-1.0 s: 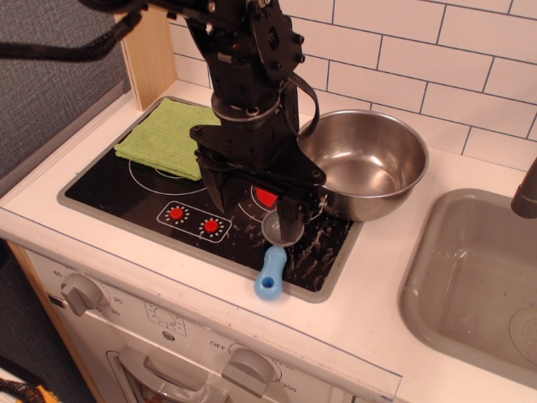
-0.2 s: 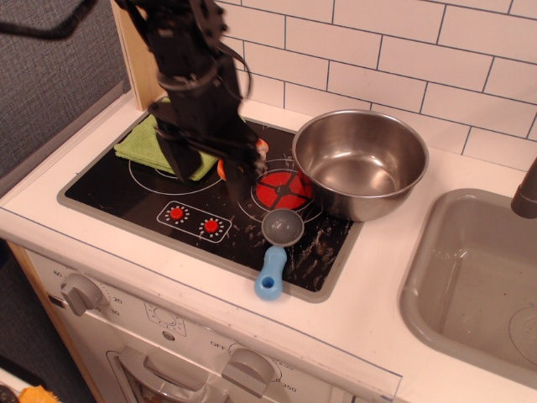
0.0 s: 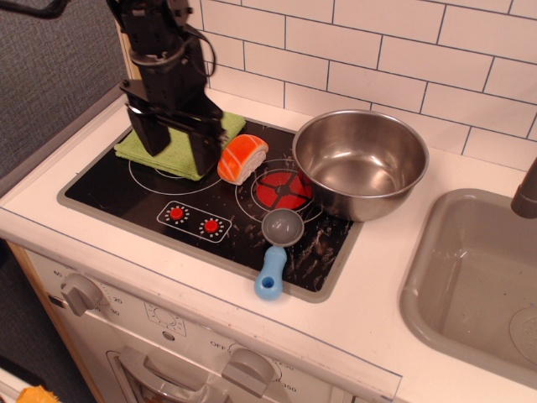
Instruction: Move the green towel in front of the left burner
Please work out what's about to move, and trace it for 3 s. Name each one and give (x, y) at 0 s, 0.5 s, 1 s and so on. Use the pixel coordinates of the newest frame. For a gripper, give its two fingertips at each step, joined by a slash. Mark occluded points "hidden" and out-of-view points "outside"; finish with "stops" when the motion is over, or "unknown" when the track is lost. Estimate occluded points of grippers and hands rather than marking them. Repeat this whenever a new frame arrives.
green folded towel: (180, 139) (180, 139) (180, 139) (176, 145) (154, 178) (129, 204) (123, 221)
black robot gripper: (154, 154)/(204, 175) (152, 136)/(196, 152) (156, 134)/(198, 149) (153, 143)/(194, 158) (133, 171)/(175, 191) (103, 198)/(144, 219) (95, 212)/(138, 233)

